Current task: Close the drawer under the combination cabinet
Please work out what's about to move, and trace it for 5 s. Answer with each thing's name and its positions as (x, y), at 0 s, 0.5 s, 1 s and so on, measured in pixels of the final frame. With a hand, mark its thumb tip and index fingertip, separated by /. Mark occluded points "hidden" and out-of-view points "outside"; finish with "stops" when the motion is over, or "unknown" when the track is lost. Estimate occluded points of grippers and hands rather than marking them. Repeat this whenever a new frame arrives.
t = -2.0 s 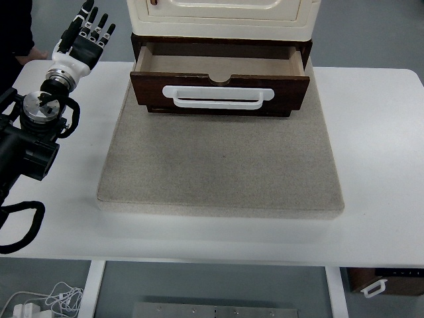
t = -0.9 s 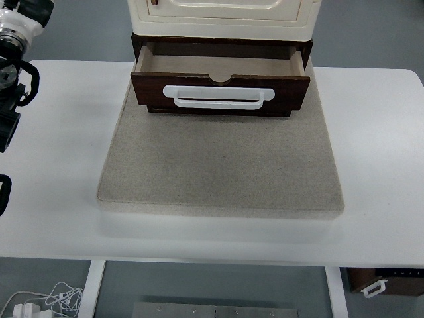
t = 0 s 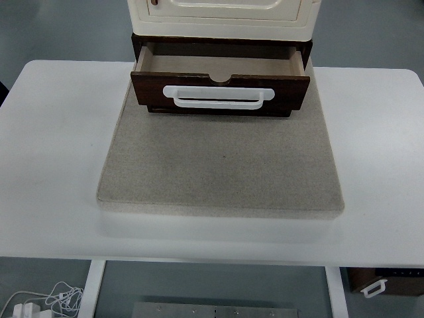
left robot hand: outside outside outside (253, 71)/(297, 28) (231, 139)/(276, 84) (223, 133)/(255, 86) (211, 127)/(238, 83) (210, 132)/(237, 90) (210, 134)/(234, 93) (213, 142)/(237, 101) (212, 140)/(235, 101)

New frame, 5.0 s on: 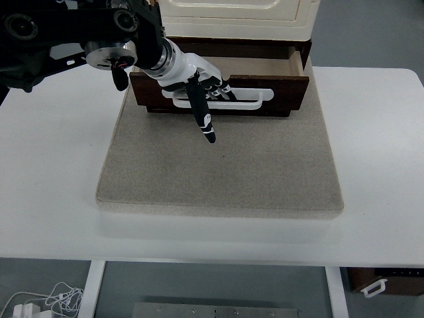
dark wooden drawer with white handle: (220, 77) (220, 75) (220, 71) (219, 69) (219, 67) stops
left robot hand: (213, 141)/(236, 101) (209, 134)/(229, 94) (206, 125)/(223, 86) (206, 118)/(221, 81) (207, 113)/(221, 76) (208, 108)/(222, 73) (212, 103)/(226, 67) (224, 91)/(240, 48) (234, 96)/(251, 50) (230, 100)/(248, 57) (221, 93)/(237, 50)

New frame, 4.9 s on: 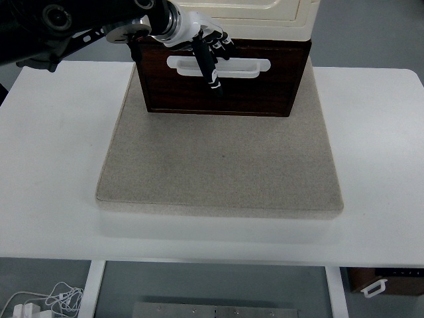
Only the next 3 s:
left robot hand: (220, 94)/(235, 51) (224, 91)/(240, 47) outside outside outside outside (42, 12)/(54, 0)

